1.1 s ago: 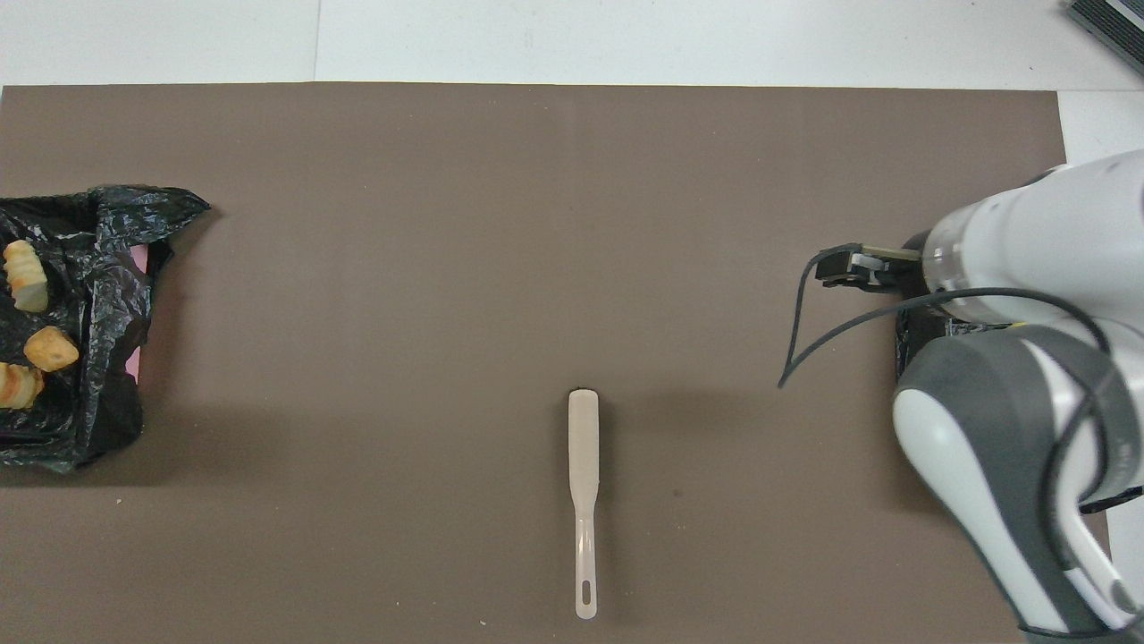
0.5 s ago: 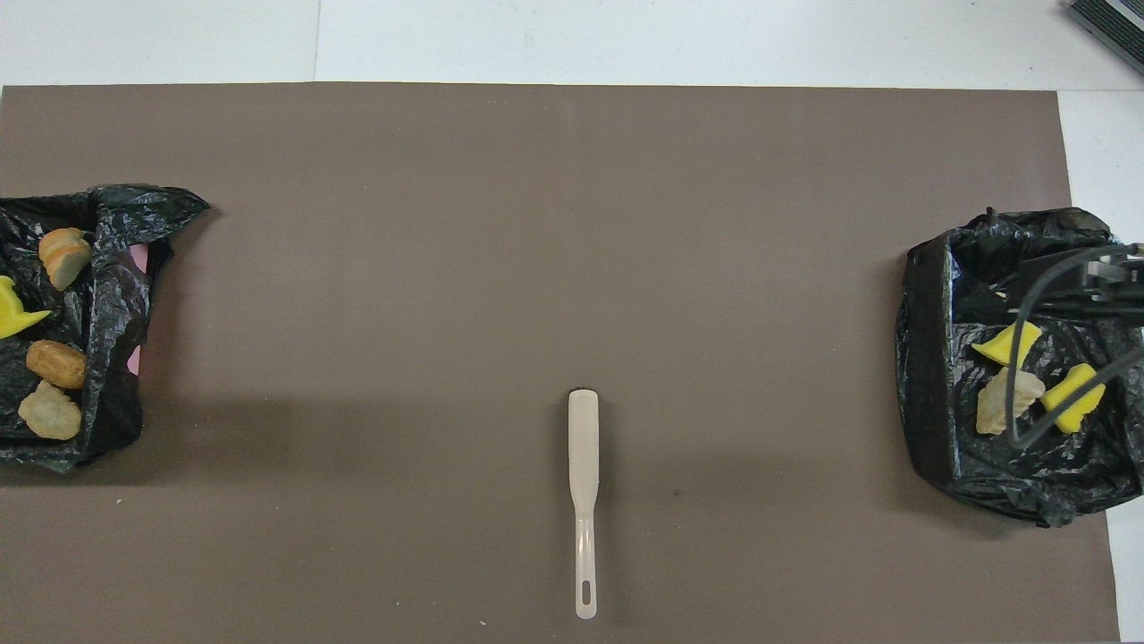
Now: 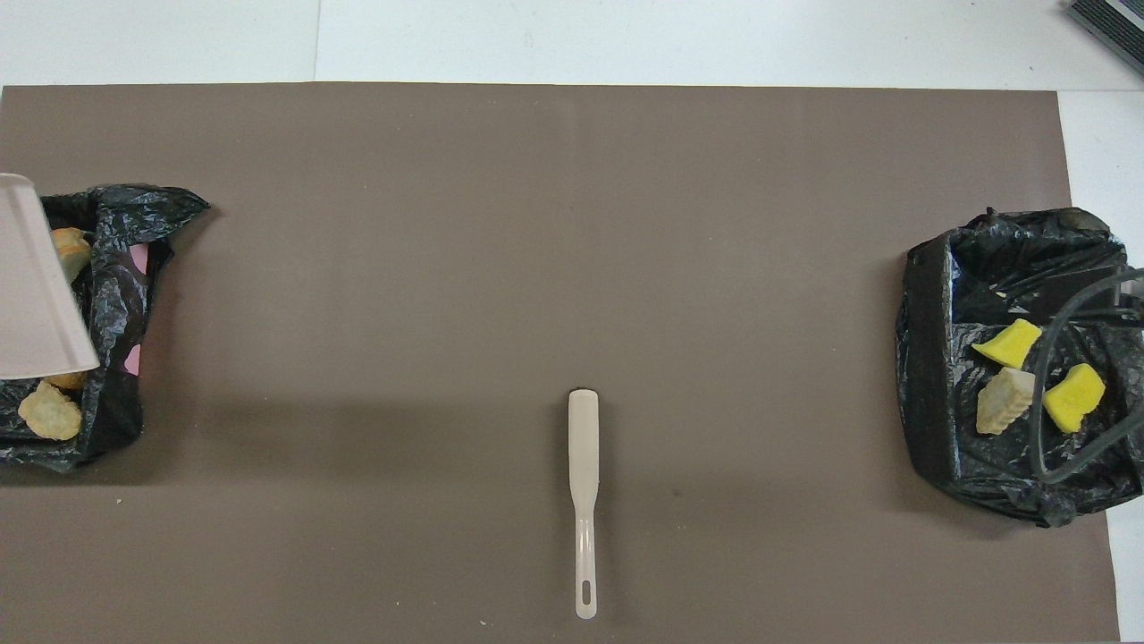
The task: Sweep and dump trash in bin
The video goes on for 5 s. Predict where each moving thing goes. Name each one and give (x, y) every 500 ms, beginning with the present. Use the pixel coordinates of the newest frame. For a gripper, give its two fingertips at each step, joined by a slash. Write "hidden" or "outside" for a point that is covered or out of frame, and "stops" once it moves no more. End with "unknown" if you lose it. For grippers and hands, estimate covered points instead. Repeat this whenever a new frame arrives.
pale pink dustpan: (0, 292) (144, 259) (294, 227) (453, 215) (532, 226) (562, 236) stops
robot's left gripper: outside (39, 336)/(11, 316) (257, 323)/(226, 316) (456, 327)/(428, 324) (567, 312)/(544, 313) (582, 311)/(550, 313) (547, 273)/(477, 280) (418, 241)/(340, 247) (268, 246)/(181, 243) (147, 282)/(53, 277) (115, 329)/(15, 321)

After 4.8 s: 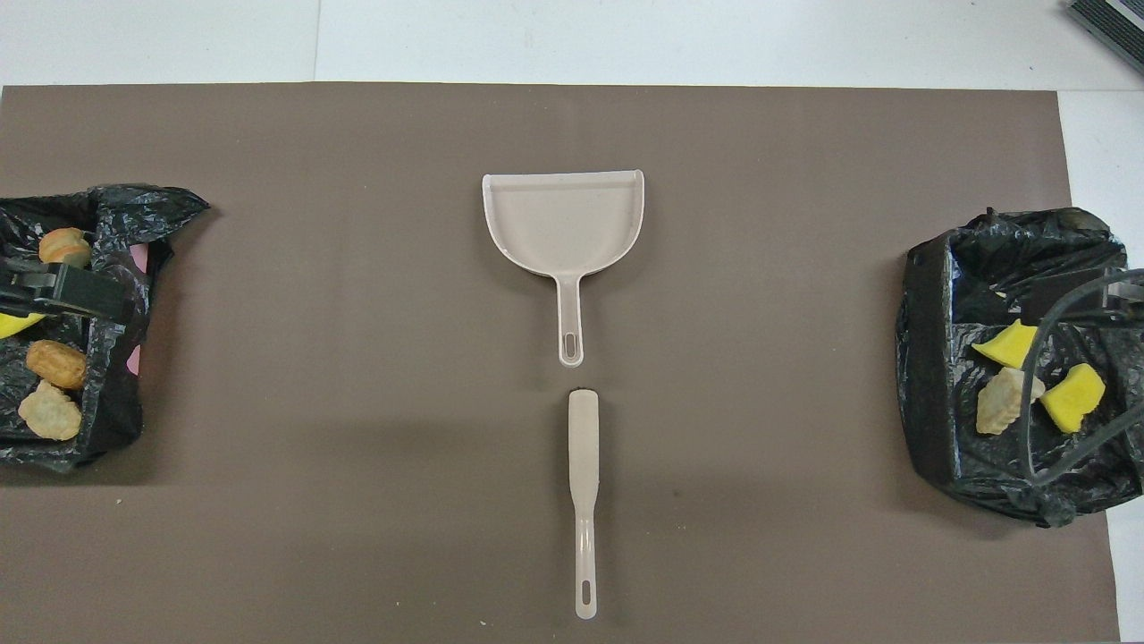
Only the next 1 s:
robot's left gripper: (121, 310)/(23, 304) (107, 334)/(5, 324) (110, 336)/(8, 326)

